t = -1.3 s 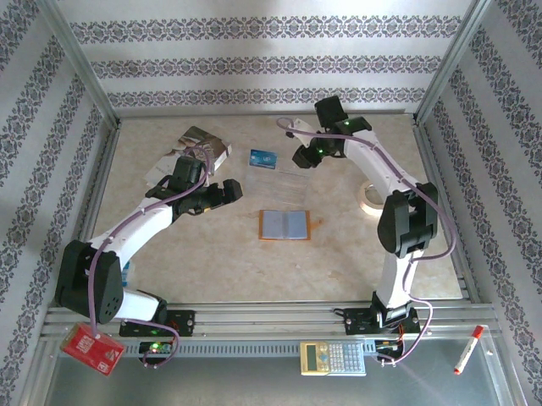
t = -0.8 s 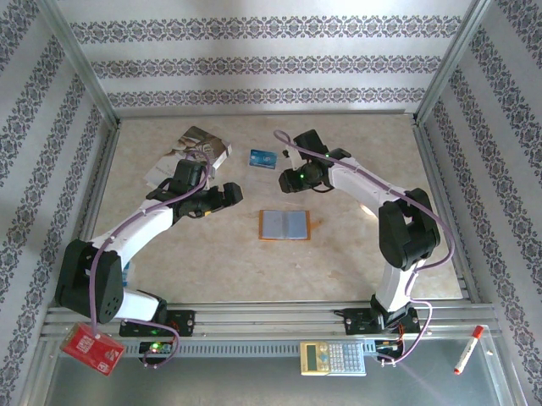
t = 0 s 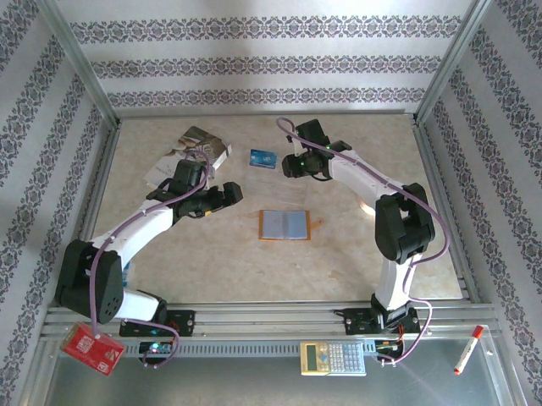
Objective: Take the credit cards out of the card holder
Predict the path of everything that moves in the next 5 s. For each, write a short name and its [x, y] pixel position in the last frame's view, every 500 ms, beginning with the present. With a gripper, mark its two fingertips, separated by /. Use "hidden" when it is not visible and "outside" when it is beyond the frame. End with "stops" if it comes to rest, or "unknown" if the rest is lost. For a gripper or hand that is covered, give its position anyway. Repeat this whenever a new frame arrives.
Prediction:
robot's left gripper: [216, 206]/[240, 197] [216, 207]/[240, 197] [216, 207]/[240, 197] [216, 207]/[240, 197] [216, 207]/[240, 197] [216, 208]/[240, 199] [218, 213]/[240, 202] [225, 215]/[241, 206] [259, 227]/[266, 222] [269, 226]/[274, 222] [272, 227]/[277, 223]
robot's right gripper: [287, 169]/[297, 168] [276, 183]/[288, 180] [285, 168]/[298, 165] [286, 168]/[299, 166] [287, 164]/[300, 162] [282, 194]/[299, 192] [274, 229]/[291, 224] [281, 226]/[293, 223] [284, 227]/[292, 225] [285, 228]/[293, 227] [286, 222]/[294, 222]

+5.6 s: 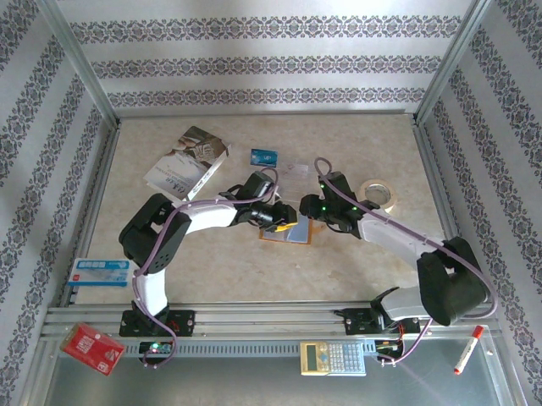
pink floral card: hidden hidden [274, 227] [274, 227] [274, 226] [274, 226] [274, 226] [282, 224] [289, 222] [291, 218] [285, 210]
robot's left gripper: [290, 227]/[297, 223] [291, 230]/[302, 226] [270, 220]/[275, 218] [268, 226]/[272, 225] [268, 226]/[272, 225] [267, 226]/[270, 225] [266, 226]/[272, 223] [264, 226]/[271, 222] [262, 223]/[272, 218] [265, 218]/[280, 206] [278, 213]/[286, 206]
robot's right gripper: [303, 206]/[312, 208] [308, 201]/[317, 204] [287, 218]/[291, 220] [285, 224]/[288, 226] [283, 225]/[285, 227] [282, 225]/[283, 225] [283, 224]/[284, 224] [289, 226]/[290, 226] [298, 223]/[298, 223] [299, 216]/[299, 216] [291, 209]/[292, 209]

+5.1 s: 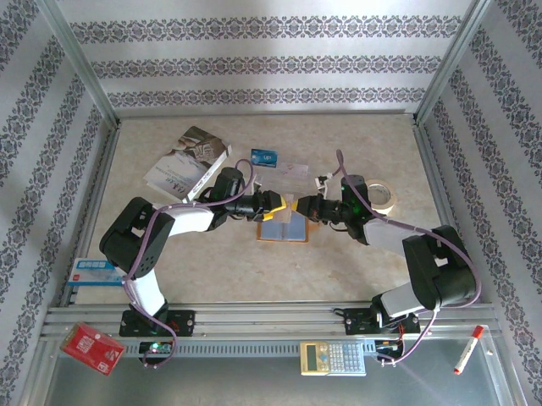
pink floral card: [284, 208] [286, 199] [287, 187] [288, 176] [291, 174] [294, 172] stops
robot's left gripper: [280, 212]/[286, 206] [285, 199]/[285, 198] [284, 193]/[284, 192] [251, 193]/[262, 182] [222, 201]/[246, 193] [219, 201]/[244, 194] [220, 202]/[244, 194] [219, 206]/[244, 198] [220, 206]/[244, 198] [219, 209]/[243, 200] [217, 213]/[241, 204]
robot's right gripper: [292, 207]/[292, 207] [292, 196]/[295, 201] [291, 190]/[291, 190] [293, 173]/[293, 173] [301, 163]/[301, 163] [299, 163]/[299, 162] [294, 163]/[294, 163] [293, 168]/[293, 168] [293, 165]/[294, 162] [285, 170]/[292, 162] [276, 215]/[296, 211]

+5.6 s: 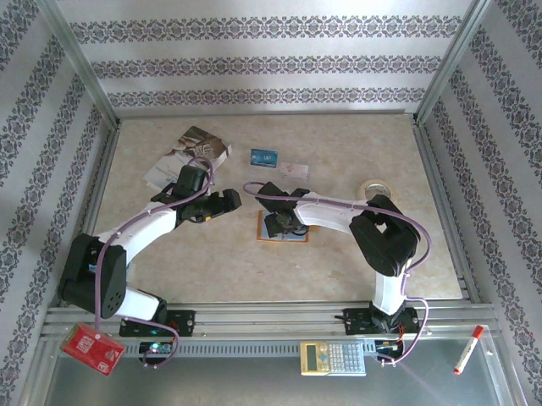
robot's left gripper: [216, 212]/[238, 204] [243, 226]/[254, 221] [263, 228]/[268, 225] [262, 231]/[267, 228] [264, 232]/[269, 229] [269, 229]/[273, 227] [284, 229]/[291, 225] [285, 229]/[297, 223] [261, 215]/[266, 212] [264, 221]/[268, 220] [263, 225]/[266, 224]
robot's right gripper: [276, 230]/[297, 224] [281, 229]/[297, 225] [281, 229]/[296, 225] [281, 228]/[296, 225] [281, 228]/[296, 225] [283, 227]/[298, 225] [304, 206]/[320, 210] [307, 205]/[322, 209] [285, 214]/[291, 217] [280, 223]/[285, 226] [282, 226]/[285, 228]

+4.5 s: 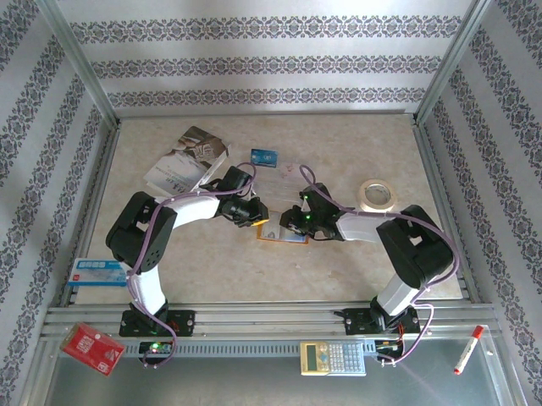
white patterned card: [272, 226] [272, 226] [272, 225] [272, 225] [272, 225] [273, 225] [275, 225] [278, 222] [284, 213] [289, 205] [284, 191]
robot's left gripper: [264, 221]/[268, 220] [263, 225]/[266, 224] [262, 226]/[265, 225] [262, 226]/[264, 225] [262, 226]/[264, 225] [261, 226]/[264, 225] [258, 225]/[263, 223] [258, 226]/[263, 223] [258, 226]/[263, 223] [259, 212]/[270, 207] [272, 189]/[280, 183]
robot's right gripper: [280, 223]/[284, 226] [282, 226]/[285, 228] [281, 225]/[283, 226] [284, 224]/[288, 226] [280, 225]/[282, 227] [280, 226]/[280, 226] [284, 226]/[285, 226] [281, 223]/[285, 226] [284, 225]/[284, 225] [298, 207]/[298, 207] [291, 191]/[291, 191]

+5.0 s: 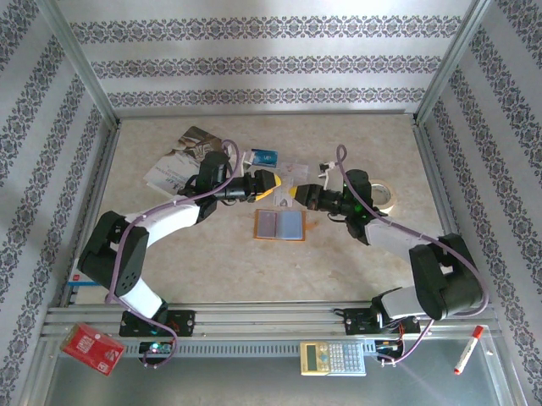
white patterned card: [284, 191] [284, 178] [284, 174] [283, 174] [290, 176] [298, 160] [296, 172] stops
robot's left gripper: [272, 189]/[280, 183] [276, 184]/[278, 182] [278, 179]/[278, 179] [265, 183]/[270, 178] [222, 197]/[239, 187] [206, 193]/[228, 182] [208, 194]/[229, 182] stops
robot's right gripper: [291, 192]/[291, 192] [291, 179]/[291, 179] [290, 174]/[290, 176] [288, 176]/[288, 176] [294, 177]/[294, 177] [300, 159]/[301, 158] [295, 174]/[295, 173] [293, 180]/[293, 180] [294, 182]/[294, 181] [296, 178]/[296, 178] [294, 169]/[294, 169]

